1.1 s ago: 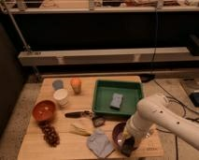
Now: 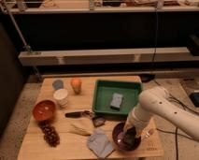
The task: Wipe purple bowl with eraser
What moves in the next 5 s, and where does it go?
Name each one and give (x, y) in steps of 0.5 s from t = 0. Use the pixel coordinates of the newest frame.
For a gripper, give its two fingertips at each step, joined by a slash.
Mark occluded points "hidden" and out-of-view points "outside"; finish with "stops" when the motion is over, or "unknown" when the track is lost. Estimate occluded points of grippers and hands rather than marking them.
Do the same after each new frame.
dark eraser: (130, 136) (125, 141) (121, 147) (128, 149) (133, 146) (128, 140) (126, 141) (125, 144) (130, 146) (132, 139) (125, 134)
robot's right gripper: (130, 132)/(126, 130) (119, 133)/(115, 131) (119, 141)/(115, 140) (128, 144)/(124, 143) (135, 142)/(131, 140) (129, 136)/(126, 134) (121, 134)/(117, 132) (123, 139)/(118, 138) (130, 142)/(126, 140) (134, 136)/(130, 134) (126, 130)/(122, 129)

